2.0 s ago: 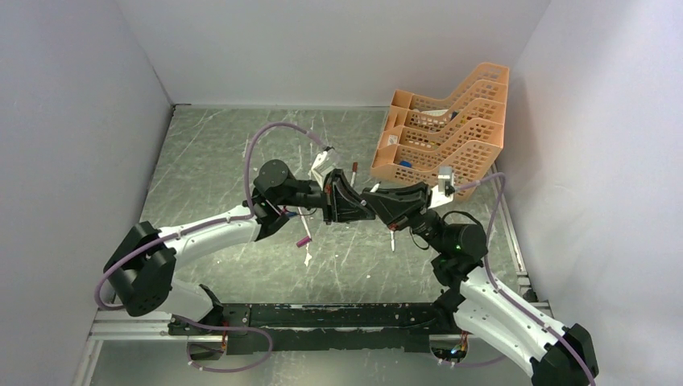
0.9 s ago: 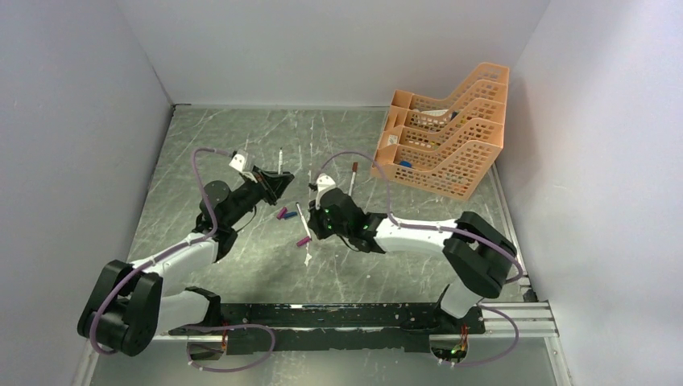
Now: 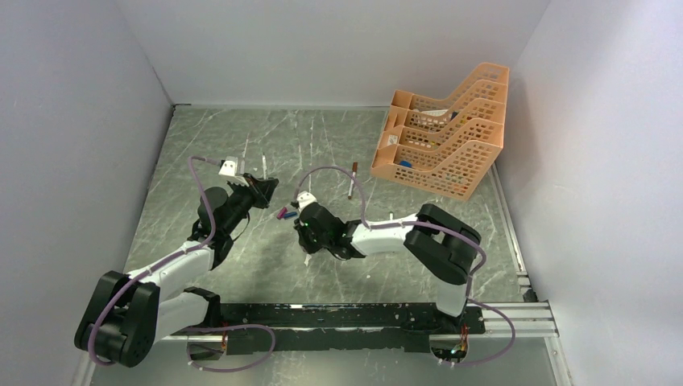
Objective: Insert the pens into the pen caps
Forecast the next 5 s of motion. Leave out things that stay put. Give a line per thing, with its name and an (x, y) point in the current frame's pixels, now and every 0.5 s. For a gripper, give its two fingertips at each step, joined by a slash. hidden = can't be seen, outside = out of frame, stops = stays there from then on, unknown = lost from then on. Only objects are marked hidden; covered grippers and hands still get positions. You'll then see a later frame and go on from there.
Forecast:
white pen: (266, 176) (266, 176) (266, 176) (266, 176) (269, 176) (283, 181) (326, 208) (338, 212) stops
robot's left gripper: (274, 179)/(274, 179) (274, 180)/(275, 180) (274, 180)/(275, 180) (274, 179)/(274, 179) (274, 180)/(275, 180) (294, 185)/(294, 185) (344, 219)/(344, 219) (353, 221)/(353, 221) (353, 220)/(353, 220) stops
robot's right gripper: (299, 242)/(301, 241) (301, 239)/(311, 233) (305, 253)/(319, 248) (301, 246)/(312, 243) (310, 243)/(311, 242) (335, 210)/(336, 210) (343, 181)/(344, 180) (343, 172)/(344, 171) stops

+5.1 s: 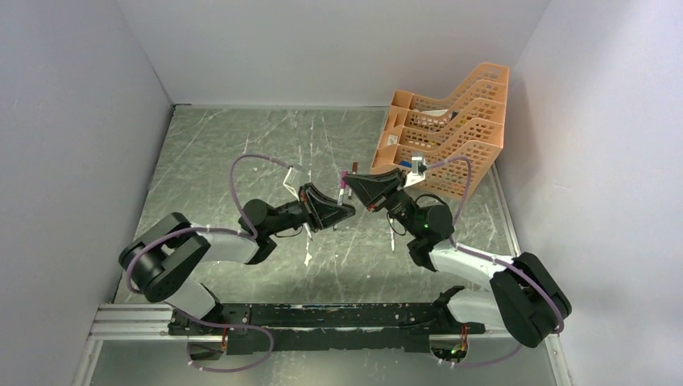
white pen: (338, 207) (342, 205) (345, 203) (348, 202) (350, 198) (354, 197) (356, 198) (357, 185) (354, 163) hidden hidden
magenta pen cap: (344, 179) (352, 182) (360, 184) hidden (364, 188) (369, 189) (370, 190) (369, 172) (362, 145) hidden hidden
robot's left gripper: (354, 210)/(354, 210) (359, 202)/(359, 203) (360, 203)/(361, 204) (359, 208)/(359, 209) (362, 203)/(362, 204) (366, 204)/(366, 204) (366, 207)/(366, 208) (364, 195)/(364, 196) (353, 166)/(353, 167) (338, 185)/(339, 185) (340, 184)/(344, 185)
robot's right gripper: (346, 175)/(346, 174) (350, 182)/(353, 175) (351, 190)/(359, 176) (354, 180)/(355, 178) (357, 175)/(358, 173) (361, 176)/(363, 174) (364, 179)/(366, 176) (419, 174)/(428, 176) (411, 195)/(420, 197) (414, 200)/(422, 203) (415, 203)/(424, 205)

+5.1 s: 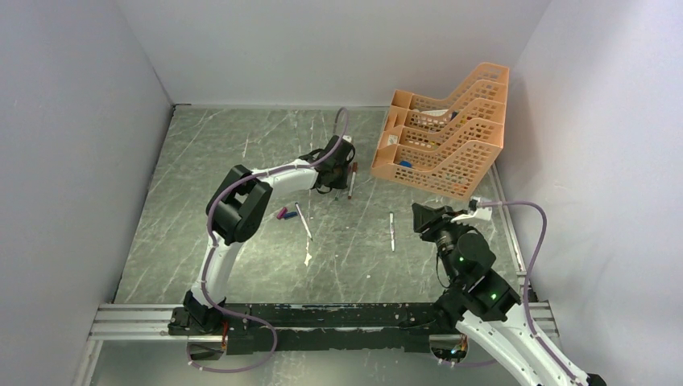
white pen: (304, 221) (304, 221) (304, 221) (304, 221) (303, 226) (323, 225) (330, 219) (330, 220) hidden (330, 199) (334, 206)
blue pen cap: (290, 214) (290, 214) (290, 214) (290, 214) (276, 224) (275, 224) (275, 224) (275, 224) hidden hidden hidden
robot's left gripper: (340, 184)/(345, 185) (339, 182)/(345, 183) (286, 182)/(297, 181) (264, 193)/(277, 190) (268, 196)/(280, 193) (300, 190)/(312, 191) (320, 194)/(324, 196) (325, 195)/(325, 196) (328, 184)/(328, 185) (331, 192)/(332, 194) (342, 203)/(342, 205)
robot's right gripper: (415, 203)/(424, 205) (406, 206)/(414, 208) (341, 224)/(354, 221) (297, 229)/(307, 223) (308, 234)/(309, 234) (329, 228)/(330, 227) (331, 220)/(333, 219) (331, 220)/(334, 218) (353, 210)/(365, 209) (360, 203)/(360, 208) (350, 198)/(347, 206)

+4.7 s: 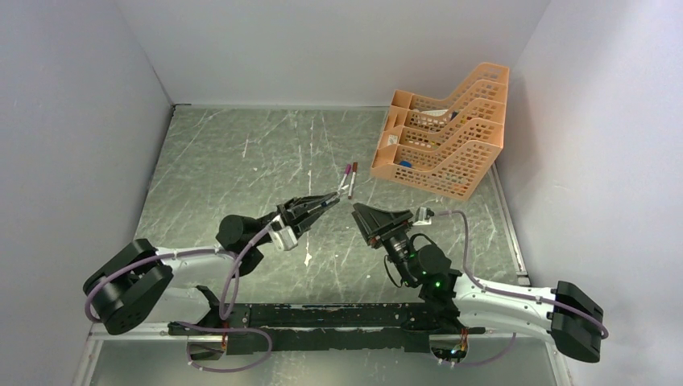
white pen: (330, 199) (337, 209) (339, 211) (348, 205) (355, 203) (364, 205) (360, 200) (357, 198) (322, 177) (270, 169) (240, 176)
robot's left gripper: (338, 196)/(338, 198) (348, 210)/(348, 212) (353, 215)/(353, 216) (355, 212)/(355, 213) (336, 174)/(346, 195) (347, 175)/(351, 190) (358, 196)/(350, 212) (363, 208)/(363, 210) (334, 180)/(334, 181) (276, 168)/(276, 168) (240, 176)/(240, 175)
robot's right gripper: (356, 203)/(354, 210) (351, 192)/(348, 200) (349, 189)/(348, 190) (351, 186)/(350, 188) (355, 187)/(355, 188) (364, 189)/(365, 188) (357, 184)/(358, 182) (351, 182)/(352, 181) (367, 182)/(377, 176) (311, 208)/(324, 205) (271, 218)/(288, 213)

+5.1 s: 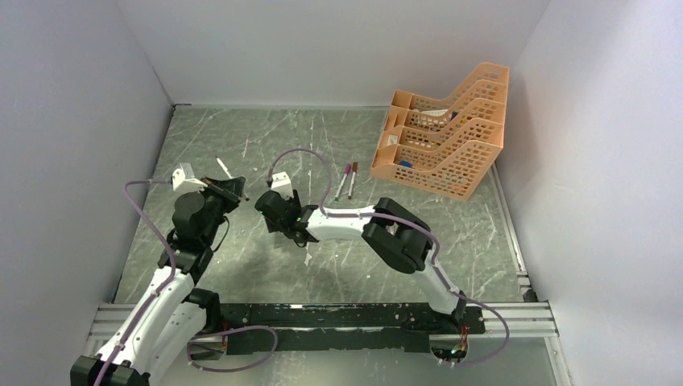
white pen: (232, 178) (232, 180) (235, 182) (236, 181) (237, 182) (240, 182) (249, 183) (291, 192) (327, 200) stops
robot's left gripper: (239, 178)/(239, 178) (238, 181)/(238, 181) (241, 182)/(241, 182) (243, 182)/(243, 182) (244, 182)/(245, 182) (245, 182)/(246, 182) (251, 180)/(251, 180) (308, 196)/(308, 197) (337, 207)/(337, 207) stops
robot's right gripper: (272, 219)/(289, 214) (277, 212)/(287, 210) (285, 207)/(292, 206) (285, 204)/(297, 202) (285, 199)/(295, 196) (282, 198)/(286, 196) (296, 205)/(298, 204) (330, 165)/(331, 164) stops

